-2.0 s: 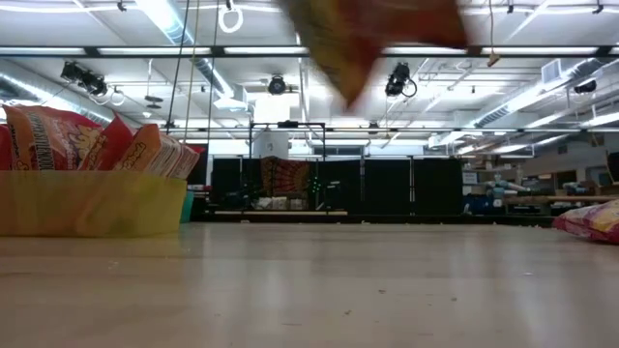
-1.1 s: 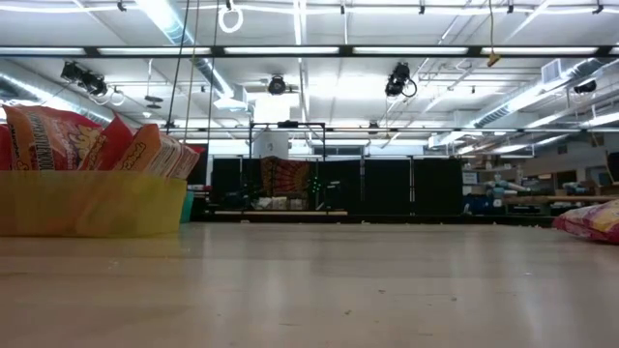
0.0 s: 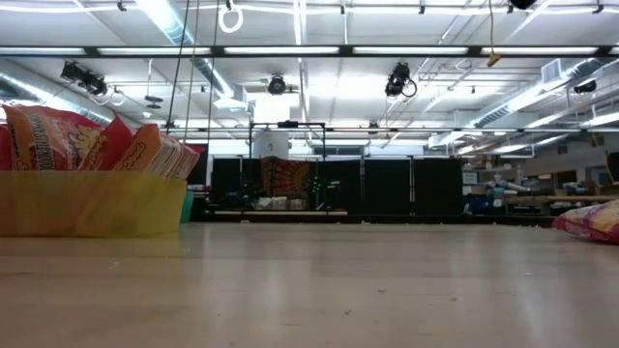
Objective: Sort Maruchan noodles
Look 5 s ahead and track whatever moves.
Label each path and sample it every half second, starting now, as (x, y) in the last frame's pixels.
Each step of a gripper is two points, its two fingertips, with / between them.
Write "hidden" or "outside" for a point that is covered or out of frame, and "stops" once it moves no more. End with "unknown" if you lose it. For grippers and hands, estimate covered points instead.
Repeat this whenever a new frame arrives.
maroon roast beef noodle packet: (602, 221) (602, 221) (602, 221) (602, 221) (602, 221) (602, 221) (602, 221) (591, 215) (565, 200) (494, 113) (494, 121)
robot's left gripper: outside outside outside outside outside outside outside outside outside (277, 2)/outside (407, 67)/(430, 92)
robot's right gripper: outside (548, 113)/(535, 116) (544, 114)/(529, 118) (548, 100)/(528, 107) (550, 98)/(529, 106) (579, 116)/(556, 114) outside/(615, 186) (613, 223)/(613, 217) (551, 183)/(551, 183) (441, 43)/(441, 43) (474, 79)/(474, 80)

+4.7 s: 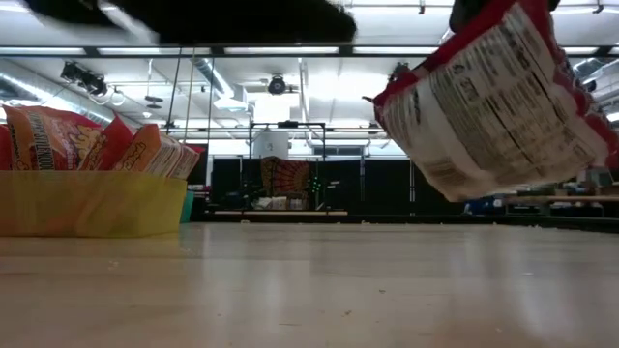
maroon roast beef noodle packet: (493, 106) (495, 130) (480, 135) (471, 159) (467, 194) (473, 222) (511, 221) (523, 225) (527, 227) hidden hidden
robot's left gripper: (350, 27)/(349, 23) (455, 70)/(476, 98) (443, 107)/(461, 138) (446, 42)/(456, 43) (375, 63)/(368, 61) (388, 187)/(358, 261) (450, 161)/(436, 247) (485, 164)/(482, 246) (474, 228)/(475, 264) (332, 71)/(328, 70) outside
robot's right gripper: (457, 64)/(457, 64) (461, 84)/(461, 84) (433, 58)/(432, 60) outside outside outside outside outside outside outside outside

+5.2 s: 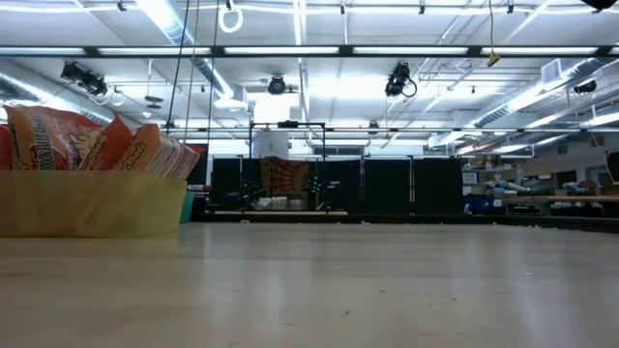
maroon roast beef noodle packet: hidden hidden hidden hidden hidden hidden hidden (382, 164) (355, 172) (324, 182) (277, 127)
robot's left gripper: outside outside outside outside outside outside outside (373, 36)/(378, 1) (349, 14)/outside (351, 92)/(379, 95) (341, 149)/(355, 163)
robot's right gripper: outside outside outside/(550, 5) outside outside outside (597, 43)/(596, 43) (430, 99)/(429, 99) (391, 108)/(391, 109) (370, 116)/(370, 117) (362, 115)/(363, 117)

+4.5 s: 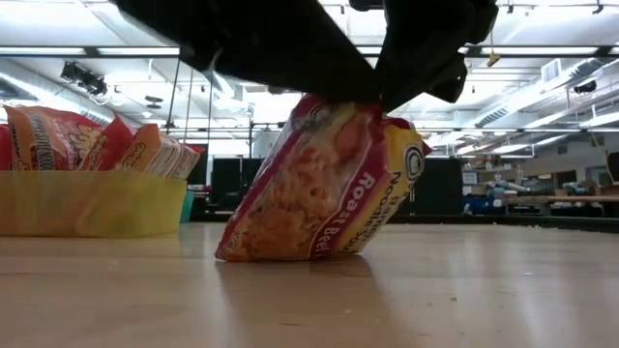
maroon roast beef noodle packet: (324, 182) (277, 127) (230, 72) hidden hidden hidden hidden hidden hidden hidden hidden
robot's left gripper: (351, 92)/(379, 95) (341, 149)/(355, 163) (271, 14)/(271, 13) outside outside outside stops
robot's right gripper: (370, 116)/(370, 117) (362, 115)/(363, 117) outside outside outside outside outside outside outside stops

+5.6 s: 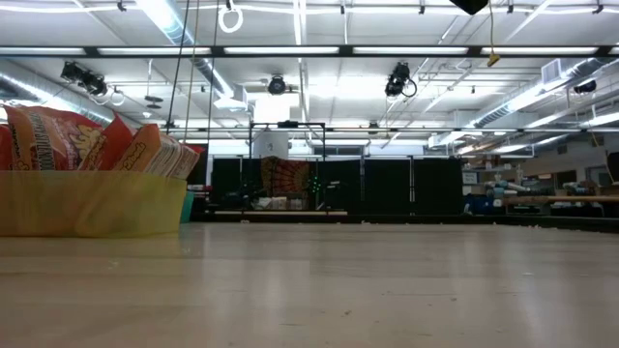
robot's left gripper: outside outside outside outside outside outside (212, 47)/(206, 39) (195, 42)/(192, 35) (153, 63)/(148, 55) (165, 86)/(162, 83) (147, 80)/(146, 79)
robot's right gripper: outside outside outside outside outside (317, 57)/(318, 61) (367, 59)/(367, 60) (459, 75)/(459, 75) (486, 82)/(485, 82) (491, 95)/(490, 96) (486, 96)/(484, 98)

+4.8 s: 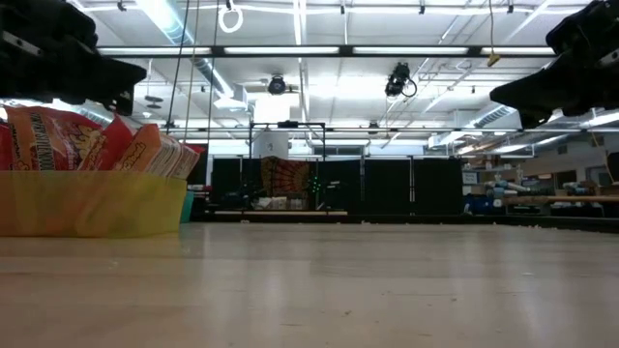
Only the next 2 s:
robot's right gripper: (492, 96)/(489, 98) (485, 58)/(482, 62) (474, 109)/(472, 110) stops

